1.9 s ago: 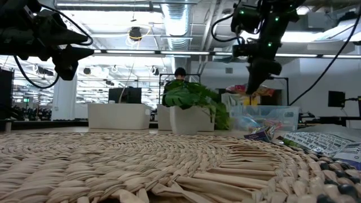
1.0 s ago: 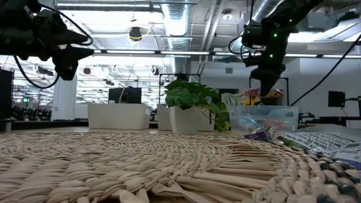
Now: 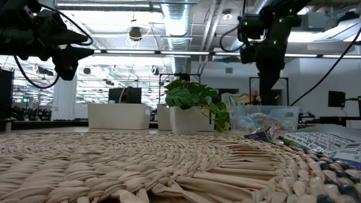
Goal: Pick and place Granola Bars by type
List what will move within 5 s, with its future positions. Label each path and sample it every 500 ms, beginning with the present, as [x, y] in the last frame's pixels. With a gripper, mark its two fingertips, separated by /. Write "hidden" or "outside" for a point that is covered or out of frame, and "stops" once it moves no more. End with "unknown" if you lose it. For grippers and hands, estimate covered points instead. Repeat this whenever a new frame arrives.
dark blue granola bar: [260, 135] [260, 135] [260, 135] [260, 135] [256, 127] [249, 114] [219, 32] [205, 7] [178, 41] [179, 74] [179, 73]
robot's right gripper: [263, 94]/[264, 97] [278, 80]/[259, 82] [282, 105]/[257, 103] [276, 135]/[254, 133] [273, 142]/[261, 141] [260, 121]/[257, 121] [213, 29]/[211, 31] outside [171, 48]/[171, 48] [180, 77]/[181, 77] [184, 85]/[185, 85]

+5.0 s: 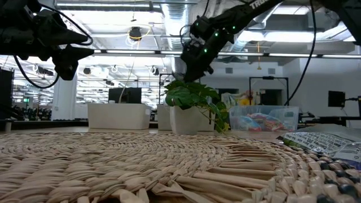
light blue granola bar: hidden hidden hidden hidden hidden hidden hidden hidden hidden [323, 118] [288, 105]
robot's right gripper: [184, 85]/[185, 85] [194, 101]/[196, 101] [187, 88]/[192, 92] [203, 25]/[202, 45] [259, 37]/[256, 59] [315, 81]/[309, 96] [321, 112]/[327, 123] [350, 142]/[354, 147] [357, 151]/[358, 153] [351, 146]/[351, 147] [267, 98]/[267, 98]

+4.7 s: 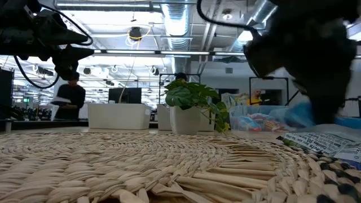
light blue granola bar: [323, 118] [265, 96] [221, 72] [205, 60] [201, 70] hidden hidden hidden hidden hidden hidden
robot's right gripper: [324, 124]/[325, 125] [244, 88]/[245, 88] [220, 66]/[221, 66] [204, 54]/[204, 55] [202, 65]/[202, 65] [195, 88]/[195, 88] [192, 91]/[195, 92] [185, 71]/[189, 79] [199, 36]/[201, 52] [265, 63]/[265, 78] [282, 77]/[300, 94]

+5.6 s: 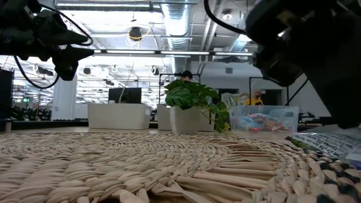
green and purple snack packet: [334, 145] [331, 144] [338, 143] [328, 120] [310, 99] [262, 87] [229, 83] [206, 73] hidden hidden hidden
robot's right gripper: [348, 120]/outside [335, 115]/outside [348, 147]/outside [354, 145]/[355, 146] [295, 98]/[295, 98] [262, 85]/[262, 85] [228, 82]/[228, 82] [206, 73]/[206, 73] [191, 85]/[191, 85] [192, 94]/[193, 94] [189, 79]/[192, 83]

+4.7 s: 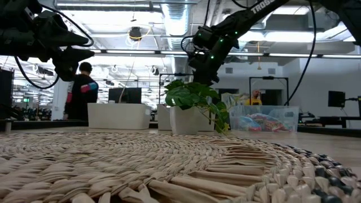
robot's right gripper: [191, 94]/[194, 95] [192, 65]/[195, 71] [228, 46]/[228, 54] [269, 49]/[264, 60] [289, 57]/[280, 66] [295, 59]/[285, 67] [288, 58]/[280, 65] stops

